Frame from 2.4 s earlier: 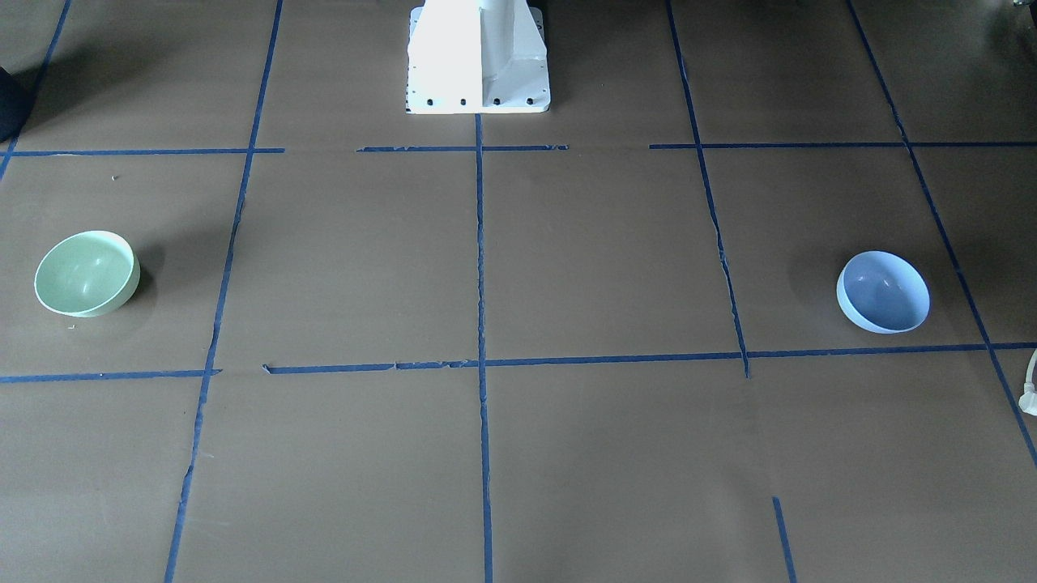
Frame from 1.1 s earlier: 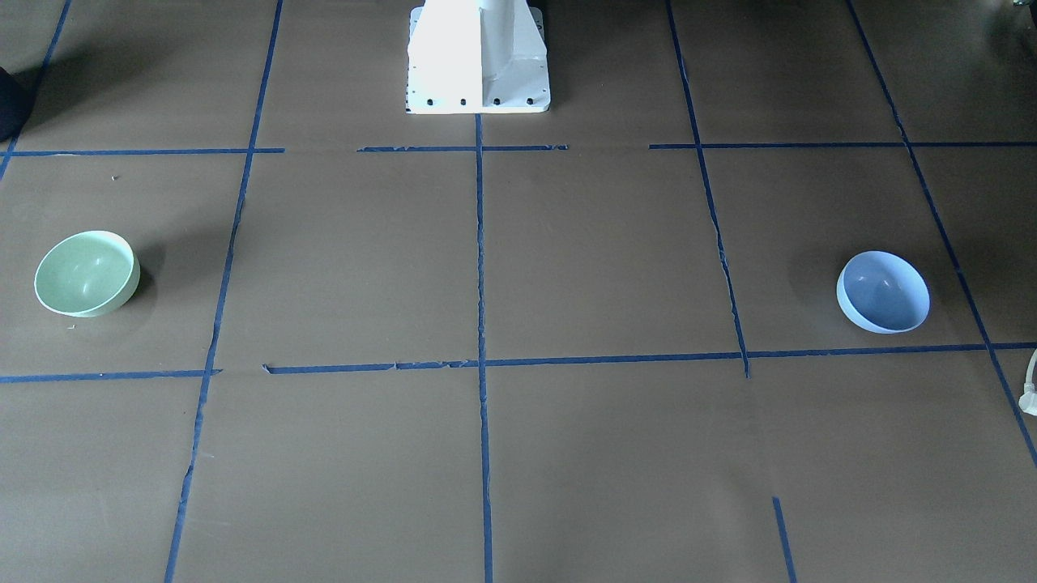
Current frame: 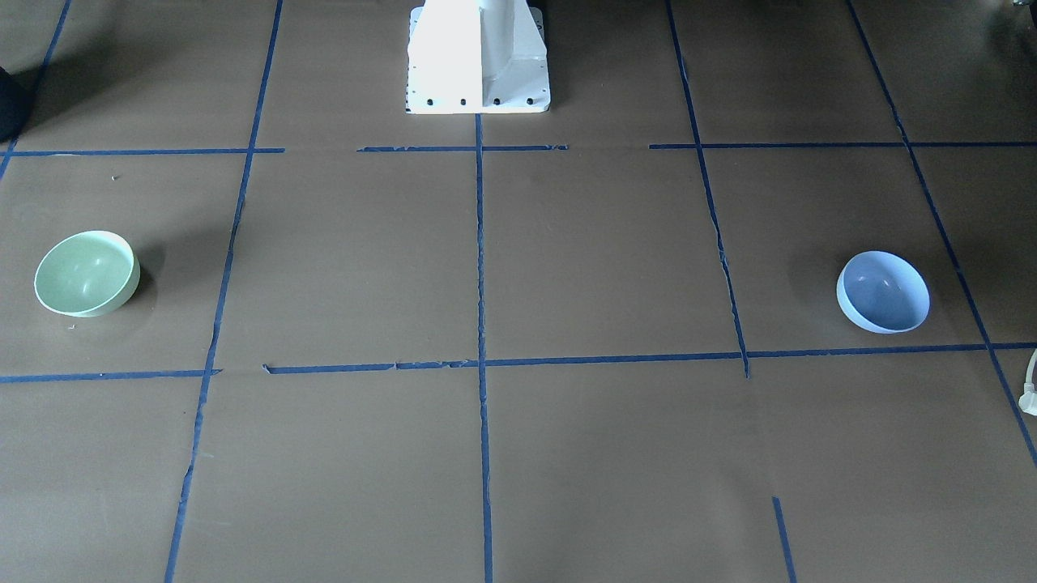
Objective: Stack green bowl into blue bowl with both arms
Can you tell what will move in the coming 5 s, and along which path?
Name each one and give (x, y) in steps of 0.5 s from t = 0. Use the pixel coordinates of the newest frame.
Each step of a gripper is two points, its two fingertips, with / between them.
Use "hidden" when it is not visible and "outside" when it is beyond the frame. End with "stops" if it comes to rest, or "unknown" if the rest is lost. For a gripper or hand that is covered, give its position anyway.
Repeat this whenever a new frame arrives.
green bowl: (88, 274) (88, 274) (88, 274) (88, 274) (92, 274) (126, 277) (182, 284) (237, 290) (248, 283) (260, 276) (265, 272)
robot's left gripper: outside outside outside outside outside outside outside outside outside/(1010, 242) (988, 281)/(944, 277) (936, 290)/(897, 286)
robot's right gripper: outside outside (21, 257)/outside (86, 273)/(35, 273) (90, 275)/(52, 276) (73, 274)/(71, 274) (122, 286)/(120, 286) (216, 292)/(214, 292) (238, 292)/(236, 292) (243, 284)/(241, 284) (242, 277)/(240, 278)

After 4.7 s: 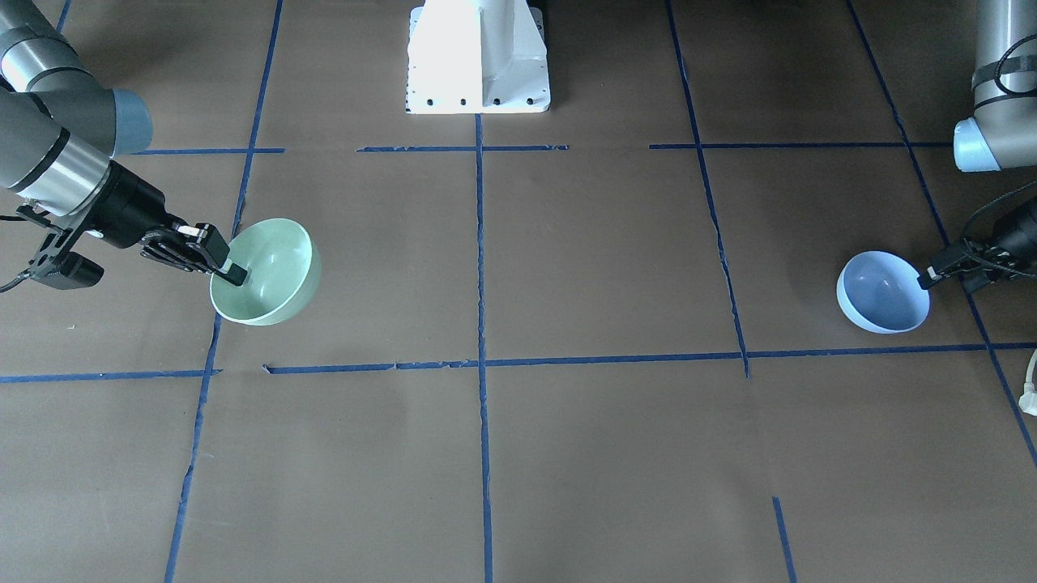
green bowl: (266, 272) (265, 272) (264, 272) (266, 271) (270, 269) (274, 268) (294, 263) (337, 254) (381, 245) (425, 235) (462, 232)
blue bowl: (883, 291) (857, 305) (832, 319) (725, 324) (580, 310) (516, 276) (477, 256) stops
robot's left gripper: (960, 288)/(918, 285) (918, 291)/(888, 288) (884, 304)/(882, 304) (755, 330)/(753, 330) (589, 297)/(586, 297) (519, 258)/(516, 258) (516, 249)/(505, 250) (552, 224)/(501, 229) (620, 206)/(563, 208) (668, 201)/(611, 202) (698, 190)/(641, 192)
robot's right gripper: (242, 279)/(240, 279) (242, 277)/(240, 278) (242, 278)/(239, 278) (243, 278)/(241, 278) (248, 276)/(246, 277) (251, 275)/(249, 275) (252, 275)/(250, 275) (279, 271)/(277, 271) (347, 257)/(345, 258) (409, 247)/(407, 247) (430, 239)/(427, 240)

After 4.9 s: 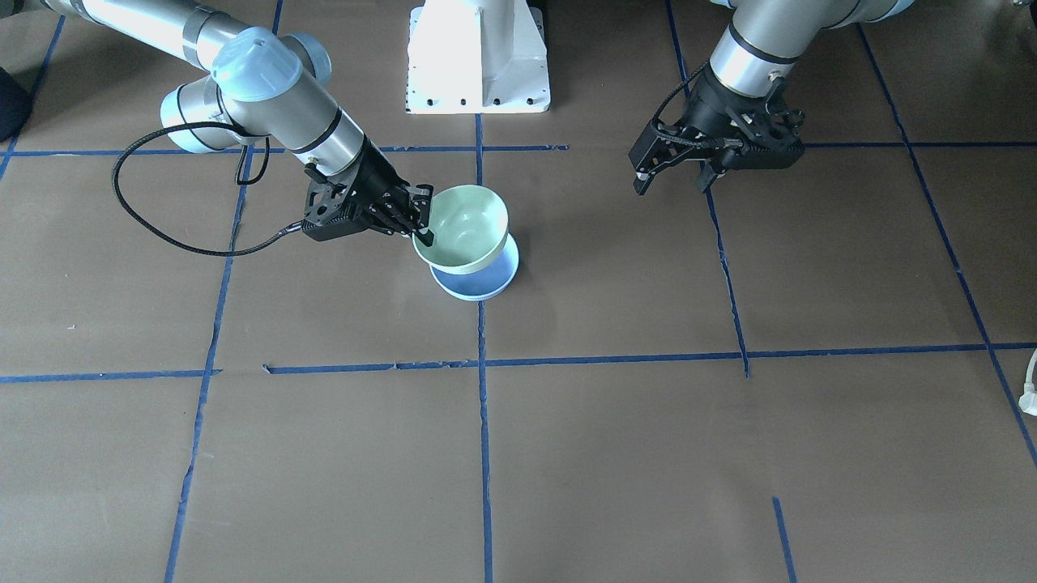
green bowl: (460, 228) (468, 243) (473, 253) stops
robot's left gripper: (694, 190)/(637, 192) (705, 190)/(649, 193) (712, 192)/(656, 196) (753, 201)/(696, 206) (894, 221)/(829, 222) outside/(999, 231) outside outside stops
robot's right gripper: (428, 241)/(425, 241) (435, 238)/(431, 239) (445, 235)/(402, 245) (390, 258)/(336, 264) (284, 277)/(216, 285) (81, 285)/outside outside outside outside outside outside

